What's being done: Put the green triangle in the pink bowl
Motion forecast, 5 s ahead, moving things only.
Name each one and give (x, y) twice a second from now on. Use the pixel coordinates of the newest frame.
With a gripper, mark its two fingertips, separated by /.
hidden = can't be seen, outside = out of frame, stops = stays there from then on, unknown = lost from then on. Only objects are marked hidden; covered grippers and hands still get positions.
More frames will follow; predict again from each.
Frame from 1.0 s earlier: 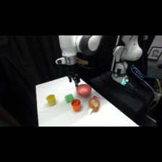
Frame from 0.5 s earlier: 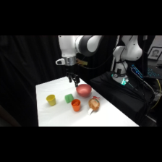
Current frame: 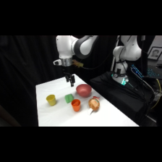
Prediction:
green triangular block: (69, 98) (69, 98) (69, 98) (69, 98) (69, 98) (69, 98) (69, 99) (69, 96) (69, 92) (71, 87) (74, 84)
gripper: (68, 82)/(72, 86) (66, 85)/(69, 90) (65, 89)/(67, 94) (65, 92)/(68, 97) (67, 93)/(69, 98) (68, 95)/(71, 100) (68, 96)/(70, 99) (68, 97)/(69, 98) (69, 92)/(69, 93) (70, 87)/(71, 88) (74, 84)/(75, 84)

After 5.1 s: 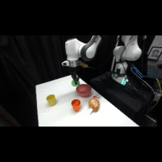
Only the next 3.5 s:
green triangular block: (75, 83) (81, 81) (84, 83) (85, 87) (85, 90) (85, 91) stops
gripper: (75, 83)/(76, 84) (80, 82)/(81, 82) (83, 83)/(84, 84) (84, 87)/(85, 88) (84, 89)/(86, 91) (83, 87)/(87, 91) (82, 83)/(86, 87) (82, 77)/(86, 81)

